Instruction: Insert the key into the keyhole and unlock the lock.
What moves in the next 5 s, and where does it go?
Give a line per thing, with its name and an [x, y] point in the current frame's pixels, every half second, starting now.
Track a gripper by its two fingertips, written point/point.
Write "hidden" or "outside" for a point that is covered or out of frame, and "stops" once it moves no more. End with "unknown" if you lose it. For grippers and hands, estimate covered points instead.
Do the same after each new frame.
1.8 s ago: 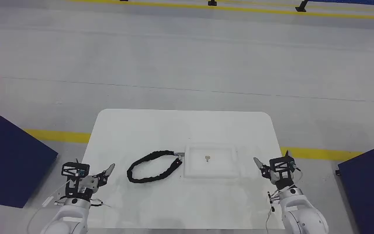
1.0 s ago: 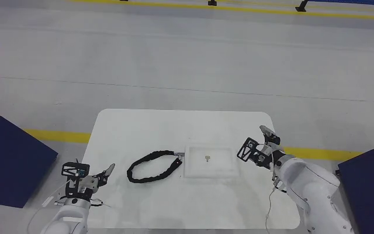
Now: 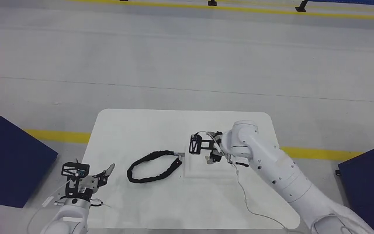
small metal key: [207, 159] [207, 159] [207, 159] [207, 158] [209, 157] [212, 157] [214, 159] [216, 161] [220, 166] [233, 168] [235, 165]
clear plastic tray: [212, 161] [212, 161] [211, 161] [211, 161] [212, 160] [215, 158] [218, 161] [222, 165] [224, 168] stops
robot's right gripper: [209, 165]/[211, 133] [210, 172]/[211, 147] [206, 164]/[207, 150] [207, 162]/[207, 158] [206, 158]/[206, 158] [210, 155]/[210, 155] [218, 162]/[218, 161] [218, 162]/[218, 162] [220, 166]/[220, 166] [233, 167]/[233, 167] [239, 162]/[239, 162]

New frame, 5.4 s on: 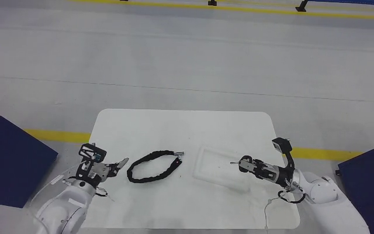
black sleeved chain lock: [155, 167] [155, 167] [155, 167] [155, 167] [155, 167] [155, 167] [155, 167] [155, 167] [158, 164] [161, 161] [157, 159]
robot's left gripper: [96, 144]/[130, 159] [134, 126]/[155, 151] [154, 133]/[169, 158] [159, 140]/[172, 165] [162, 148]/[168, 160] [163, 149]/[168, 159] [164, 147]/[169, 157] [166, 155]/[167, 156] [165, 147]/[166, 148] [171, 141]/[171, 142] [160, 138]/[160, 138]

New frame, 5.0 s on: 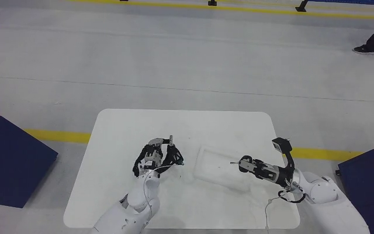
small metal key: [237, 163] [237, 163] [237, 163] [237, 163] [237, 163] [237, 163] [237, 163] [237, 163] [237, 163] [234, 164] [228, 168]
black sleeved chain lock: [157, 159] [161, 167] [165, 170] [171, 177] [175, 180] [177, 182] [180, 182] [180, 182] [178, 183] stops
robot's left gripper: [159, 138]/[160, 138] [163, 146]/[163, 147] [164, 148]/[164, 149] [174, 155]/[174, 156] [176, 161]/[177, 161] [176, 159]/[177, 160] [180, 161]/[181, 161] [179, 160]/[180, 160] [173, 164]/[174, 164] [170, 164]/[172, 164] [170, 165]/[171, 165]
robot's right gripper: [239, 162]/[239, 162] [239, 162]/[239, 162] [239, 162]/[239, 162] [239, 162]/[239, 162] [239, 162]/[239, 162] [239, 162]/[239, 162] [239, 162]/[239, 162] [239, 162]/[239, 162] [239, 162]/[239, 162] [239, 162]/[239, 162] [227, 171]/[227, 171]

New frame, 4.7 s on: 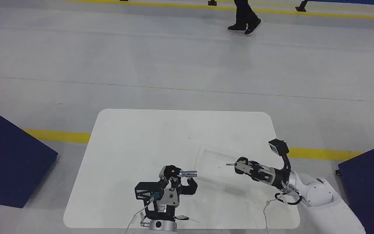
small metal key: [233, 165] [225, 170] [217, 175] [209, 176] [203, 175] [201, 173] [199, 172] [199, 171] [198, 172] [200, 174] [204, 175]
robot's right gripper: [235, 164]/[235, 164] [223, 173]/[223, 173] [219, 175]/[219, 174] [209, 177]/[209, 177] [206, 174]/[206, 174] [204, 172]/[204, 172] [202, 171]/[202, 171] [201, 171]/[201, 170] [201, 172]/[201, 172] [201, 176]/[201, 176] [204, 177]/[204, 177]

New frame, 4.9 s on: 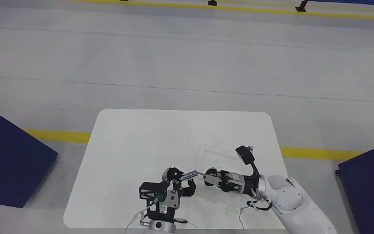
small metal key: [202, 174] [209, 178] [215, 180] [215, 182] [220, 183] [220, 184] [220, 186] [220, 193] [219, 197] [217, 199] [216, 199]
black sleeved chain lock: [178, 184] [180, 187] [182, 189] [185, 191] [187, 196] [188, 201] stops
robot's left gripper: [173, 167]/[174, 167] [176, 168]/[177, 168] [180, 171]/[181, 171] [183, 173]/[184, 173] [187, 177]/[188, 178] [189, 183]/[190, 184] [194, 187]/[195, 188] [192, 185]/[193, 185] stops
robot's right gripper: [203, 177]/[203, 177] [211, 179]/[211, 179] [217, 183]/[217, 182] [215, 184]/[215, 184] [222, 184]/[222, 184] [222, 185]/[222, 185] [219, 188]/[219, 188] [224, 194]/[223, 194] [220, 200]/[220, 200] [218, 200]/[218, 200] [217, 202]/[217, 202]

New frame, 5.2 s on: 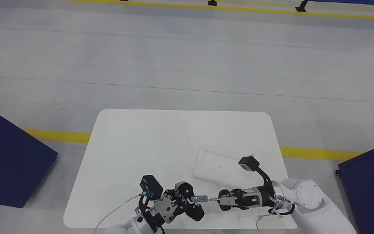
small metal key: [216, 199] [214, 198] [213, 198] [213, 198] [212, 198] [211, 198] [209, 198] [207, 194] [206, 194] stops
robot's left gripper: [192, 185]/[193, 185] [192, 185]/[193, 185] [192, 185]/[193, 185] [192, 185]/[193, 185] [192, 185]/[193, 185] [192, 185]/[193, 185] [192, 184]/[192, 185] [189, 180]/[190, 181] [188, 178]/[189, 178] [190, 179]/[191, 180] [192, 181]/[193, 181]
robot's right gripper: [217, 201]/[217, 201] [217, 201]/[217, 200] [216, 200]/[216, 200] [216, 200]/[216, 200] [214, 200]/[214, 200] [213, 200]/[213, 200] [211, 200]/[210, 200] [209, 196]/[209, 196] [206, 195]/[206, 195] [204, 196]/[204, 196] [209, 196]/[205, 195]

